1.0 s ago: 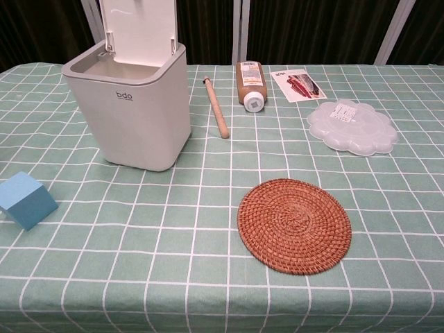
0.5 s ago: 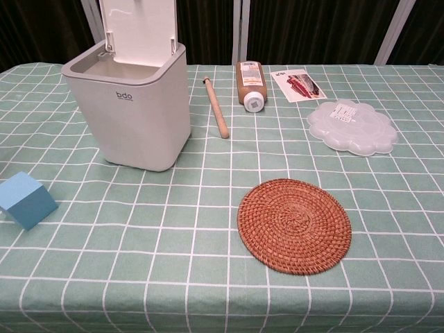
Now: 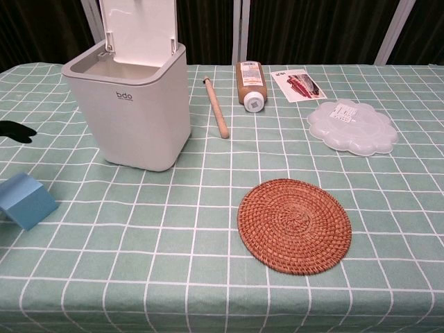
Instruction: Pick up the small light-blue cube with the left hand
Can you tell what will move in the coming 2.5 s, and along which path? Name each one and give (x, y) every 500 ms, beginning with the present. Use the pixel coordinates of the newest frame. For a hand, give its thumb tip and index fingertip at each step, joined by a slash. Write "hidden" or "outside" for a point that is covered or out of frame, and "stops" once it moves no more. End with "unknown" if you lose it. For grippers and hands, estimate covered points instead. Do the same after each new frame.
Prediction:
light-blue cube: (26, 200) (25, 202) (15, 169) (19, 70) (77, 24) (121, 53)
black robot hand: (0, 219)/(37, 133) (13, 234)/(55, 167) (24, 228)/(45, 190) outside (78, 38)/(94, 2) (114, 60)/(132, 6)

